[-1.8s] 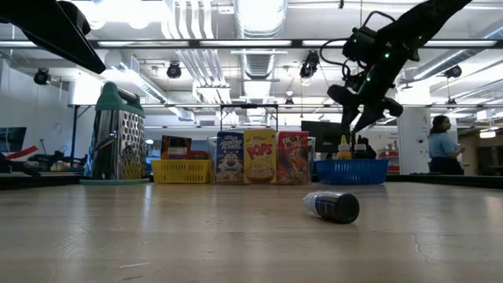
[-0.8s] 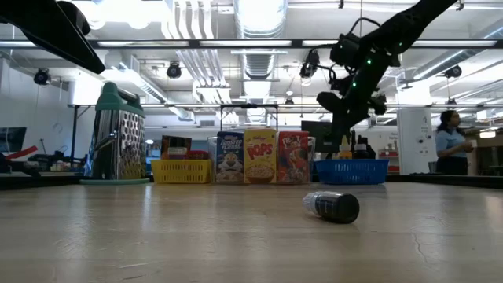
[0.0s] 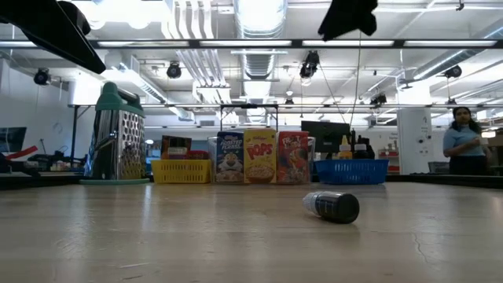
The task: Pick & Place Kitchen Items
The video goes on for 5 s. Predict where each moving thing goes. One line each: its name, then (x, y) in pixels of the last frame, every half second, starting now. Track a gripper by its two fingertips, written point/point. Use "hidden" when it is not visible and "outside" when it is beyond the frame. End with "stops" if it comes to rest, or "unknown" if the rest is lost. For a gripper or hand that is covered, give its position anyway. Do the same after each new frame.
small dark bottle with clear cap: (332, 206) (332, 206) (332, 206) (332, 206) (332, 206) (332, 206) (334, 206) (337, 206) (347, 202) hidden hidden
robot's left gripper: (100, 67)/(89, 56) (102, 66)/(89, 56) (110, 61)/(93, 57) (118, 54)/(105, 48) (114, 69)/(106, 60) (115, 68)/(107, 57) (112, 70)/(103, 58) (112, 70)/(103, 58) (112, 70)/(103, 58) (138, 60)/(133, 50) outside
robot's right gripper: (320, 52)/(323, 57) (369, 39)/(370, 48) (344, 123)/(351, 131) (297, 192)/(322, 199) (272, 213)/(295, 215) (299, 214)/(322, 213) (286, 220)/(306, 220) (286, 239)/(308, 238) (302, 245)/(309, 244) (296, 135)/(302, 136) outside

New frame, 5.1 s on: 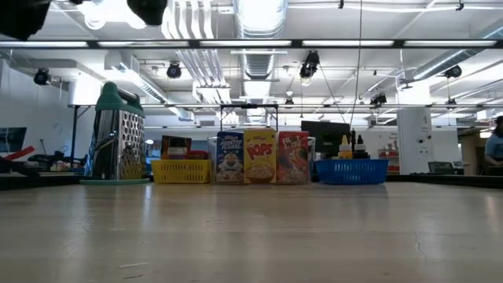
robot's left gripper: outside outside outside outside outside outside outside (241, 22)/(236, 11) outside outside outside

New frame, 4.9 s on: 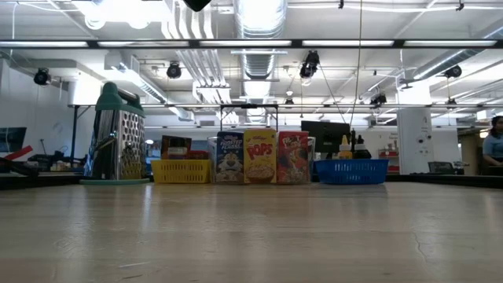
small dark bottle with clear cap: hidden hidden (316, 15) (346, 78) (359, 121) hidden hidden hidden hidden hidden hidden
robot's left gripper: outside outside (216, 11)/outside (189, 51)/(189, 40) stops
robot's right gripper: outside outside (278, 7)/(280, 11) (338, 99)/(341, 99) (355, 131)/(359, 131) (353, 148)/(357, 148) (358, 165)/(361, 165) (359, 178)/(363, 178) (357, 178)/(363, 178) (354, 170)/(363, 170) (348, 124)/(354, 125)

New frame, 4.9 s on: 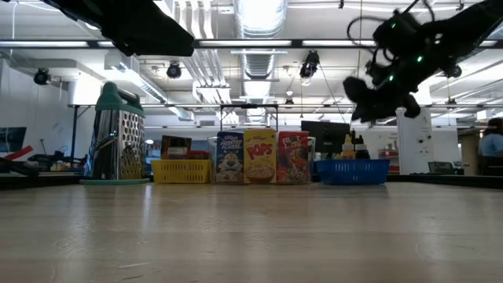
robot's left gripper: (190, 52)/(190, 43) (190, 52)/(190, 43) (192, 65)/(186, 51) (165, 80)/(155, 71) (149, 116)/(144, 114) (145, 124)/(140, 123) (145, 125)/(140, 124) (140, 110)/(128, 105) (126, 74)/(108, 63) (125, 68)/(107, 55) (125, 70)/(107, 57)
robot's right gripper: (350, 134)/(358, 136) (351, 79)/(351, 79) (381, 65)/(381, 65) (385, 81)/(385, 81) (389, 80)/(389, 80) stops

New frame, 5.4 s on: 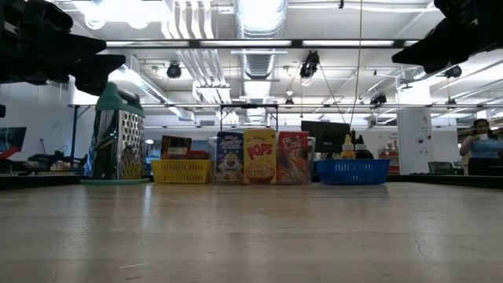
robot's right gripper: (389, 80)/(389, 80) (389, 80)/(389, 80) (389, 80)/(389, 80) (389, 80)/(389, 80) (389, 80)/(389, 80) (389, 80)/(389, 80) (389, 80)/(389, 80) (379, 95)/(379, 95) (387, 101)/(387, 101) stops

